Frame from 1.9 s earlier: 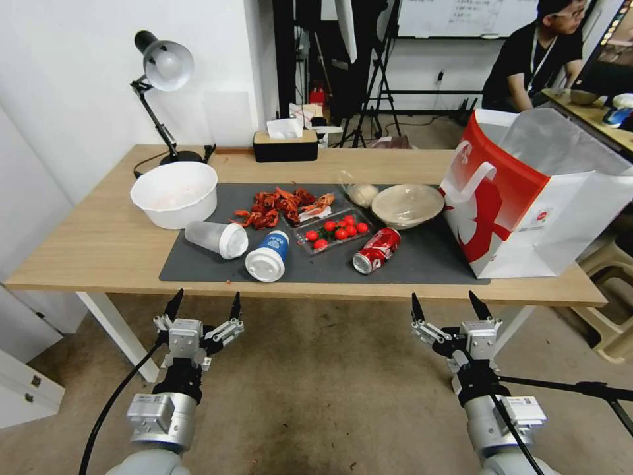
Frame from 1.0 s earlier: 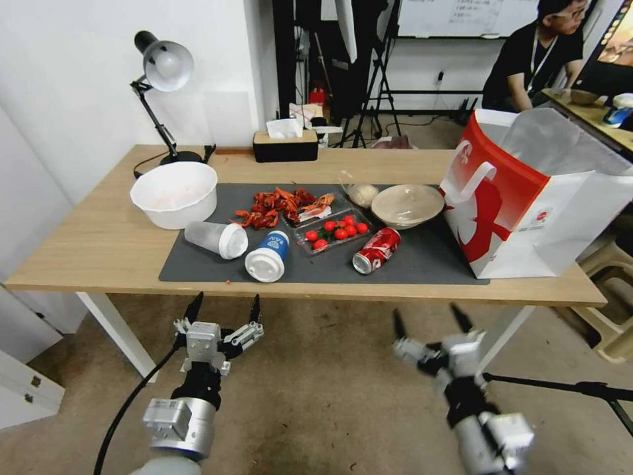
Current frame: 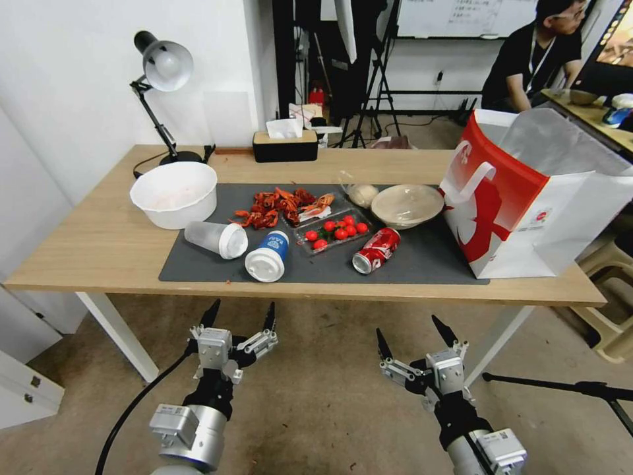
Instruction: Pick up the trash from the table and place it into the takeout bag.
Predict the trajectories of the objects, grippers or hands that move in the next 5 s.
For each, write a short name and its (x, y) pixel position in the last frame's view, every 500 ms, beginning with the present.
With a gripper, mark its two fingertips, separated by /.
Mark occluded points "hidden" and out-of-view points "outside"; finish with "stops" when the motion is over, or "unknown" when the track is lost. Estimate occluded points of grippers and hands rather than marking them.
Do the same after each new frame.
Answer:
red soda can: (377, 250) (377, 250) (377, 250) (377, 250) (377, 250) (379, 248) (383, 247) (450, 175) (539, 127) hidden hidden
robot's left gripper: (226, 303)/(278, 306) (224, 302)/(276, 305) (220, 302)/(272, 305) (216, 302)/(266, 306) (211, 303)/(260, 308) (208, 304)/(257, 308) (206, 304)/(255, 307) (209, 303)/(259, 306) (218, 303)/(268, 307) stops
robot's right gripper: (429, 321)/(376, 334) (430, 318)/(377, 332) (433, 304)/(381, 312) (417, 264)/(374, 257) (397, 250)/(356, 240) (395, 256)/(356, 247) (385, 260)/(364, 255) (401, 249)/(378, 245) (575, 126)/(539, 120) (590, 151)/(538, 136) (529, 137)/(473, 134)

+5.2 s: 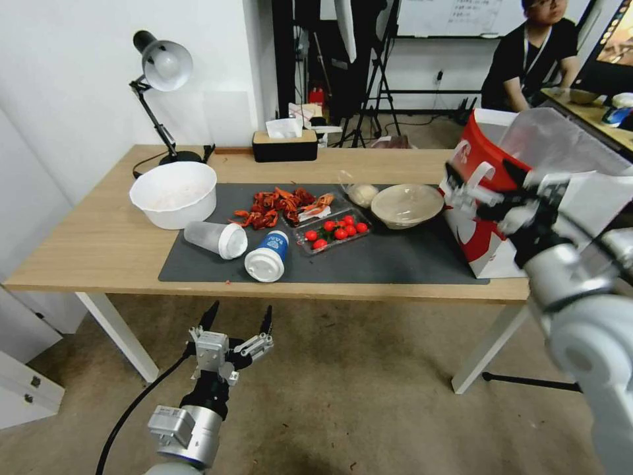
beige disposable bowl: (408, 206) (408, 206) (408, 206) (408, 206) (408, 206) (408, 206) (404, 203) (404, 196) (415, 202) (461, 128) (581, 89)
robot's right gripper: (503, 164)/(447, 169) (482, 206)/(429, 215) (470, 292)/(420, 301) (463, 295)/(418, 294) (422, 242)/(411, 211) (408, 236)/(400, 204) (406, 225)/(402, 209) (412, 216)/(412, 216) (438, 220)/(437, 220) (510, 146)/(509, 146) (612, 121)/(611, 121)

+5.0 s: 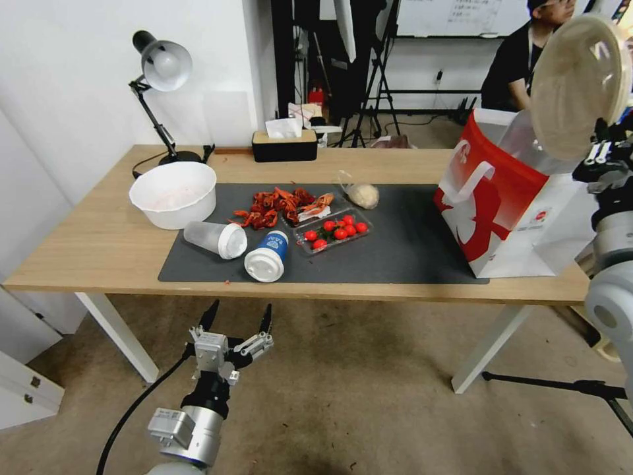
beige disposable bowl: (581, 89) (552, 144) hidden hidden hidden hidden hidden hidden hidden hidden hidden
robot's left gripper: (222, 302)/(272, 306) (224, 303)/(274, 307) (222, 301)/(272, 305) (219, 302)/(268, 305) (221, 302)/(270, 306) (214, 302)/(264, 307) (209, 303)/(260, 306) (207, 304)/(257, 306) (200, 305)/(249, 307) stops
robot's right gripper: (612, 121)/(611, 121) (614, 135)/(580, 134) (609, 134)/(542, 131) (497, 210)/(443, 214) (490, 295)/(439, 297) (476, 304)/(428, 307) (464, 273)/(416, 277) (413, 208)/(373, 208) (389, 183)/(354, 181) (385, 182)/(351, 179) (383, 194)/(354, 189)

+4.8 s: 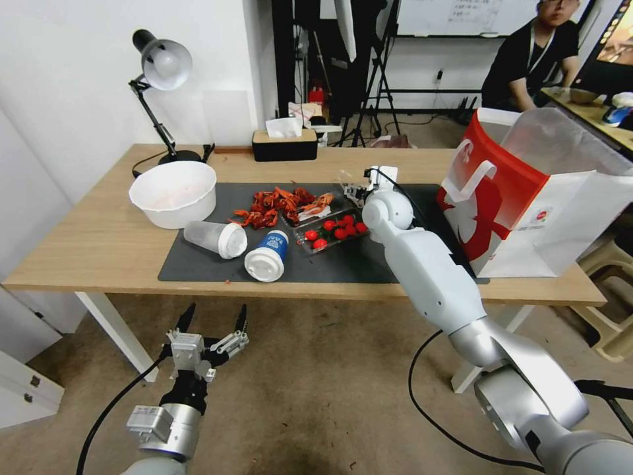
bun in clear plastic wrap: (362, 194) (363, 193) (383, 161) (418, 143) (475, 148) (531, 153) hidden hidden hidden hidden hidden
robot's left gripper: (197, 305)/(245, 306) (197, 305)/(245, 306) (194, 302)/(243, 302) (195, 299)/(243, 300) (207, 298)/(255, 300) (205, 297)/(254, 300) (205, 296)/(255, 299) (204, 296)/(254, 298) (199, 287)/(249, 290) (211, 287)/(260, 290) (222, 263)/(268, 267)
robot's right gripper: (385, 190)/(351, 186) (379, 198)/(360, 194) (387, 176)/(384, 176) (455, 108)/(454, 108) (566, 110)/(559, 110) (586, 122)/(546, 118) (565, 100)/(503, 97) (485, 159)/(435, 168) (483, 241)/(435, 249) (484, 286)/(436, 293) (466, 296)/(421, 305)

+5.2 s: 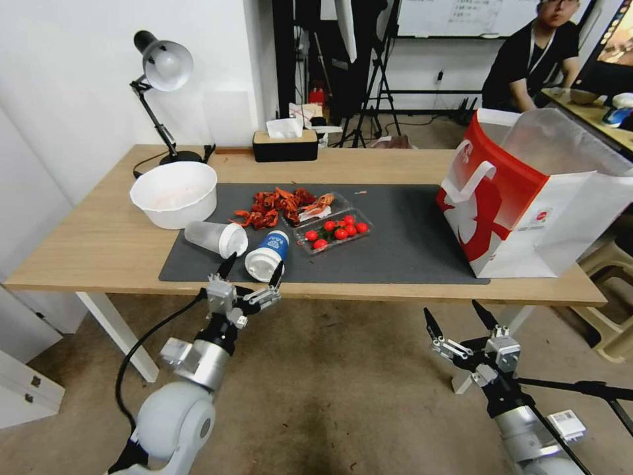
blue paper cup with white lid: (268, 256) (268, 256) (277, 255) (275, 252) (274, 249) (274, 249) (277, 245) (294, 226) (311, 206) (374, 178) (452, 144)
robot's left gripper: (235, 257)/(279, 266) (248, 248)/(290, 259) (252, 257)/(292, 268) (247, 259)/(287, 269) (249, 258)/(289, 268) (252, 258)/(291, 267) (257, 254)/(296, 261) (263, 249)/(290, 253) (266, 244)/(293, 249) (319, 200)/(342, 217) (402, 155)/(425, 173)
robot's right gripper: (469, 300)/(423, 309) (477, 306)/(430, 314) (479, 308)/(431, 315) (480, 310)/(432, 316) (483, 310)/(435, 316) (489, 310)/(440, 317) (495, 308)/(445, 315) (498, 308)/(448, 314) (495, 308)/(445, 314) stops

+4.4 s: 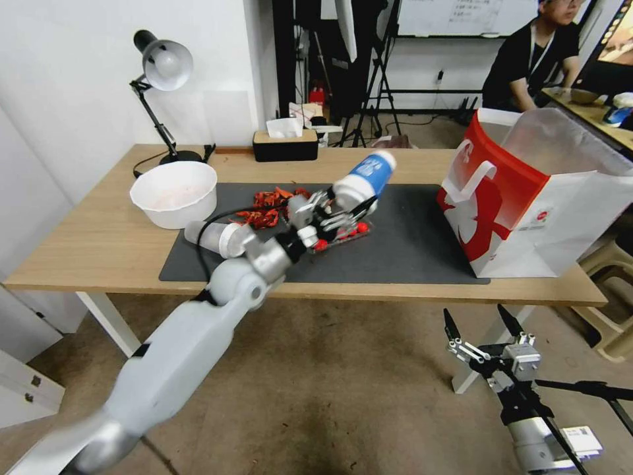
blue paper cup with white lid: (364, 182) (441, 148) (513, 116) (515, 112) (525, 109) (541, 116) hidden hidden hidden hidden hidden
robot's left gripper: (312, 203)/(335, 218) (385, 164)/(408, 181) (501, 113)/(529, 134) (502, 111)/(528, 132) (517, 106)/(542, 130) (527, 94)/(560, 133) (518, 79)/(558, 116) (444, 88)/(494, 109) (346, 129)/(393, 146) (266, 173)/(311, 185) (211, 220)/(259, 228)
robot's right gripper: (495, 306)/(445, 312) (495, 307)/(443, 311) (502, 314)/(448, 317) (506, 317)/(452, 320) (516, 317)/(461, 319) (522, 319)/(467, 321) (516, 320)/(461, 322) (507, 317)/(454, 320) (499, 314)/(447, 318) (496, 311)/(444, 316) (480, 310)/(429, 317)

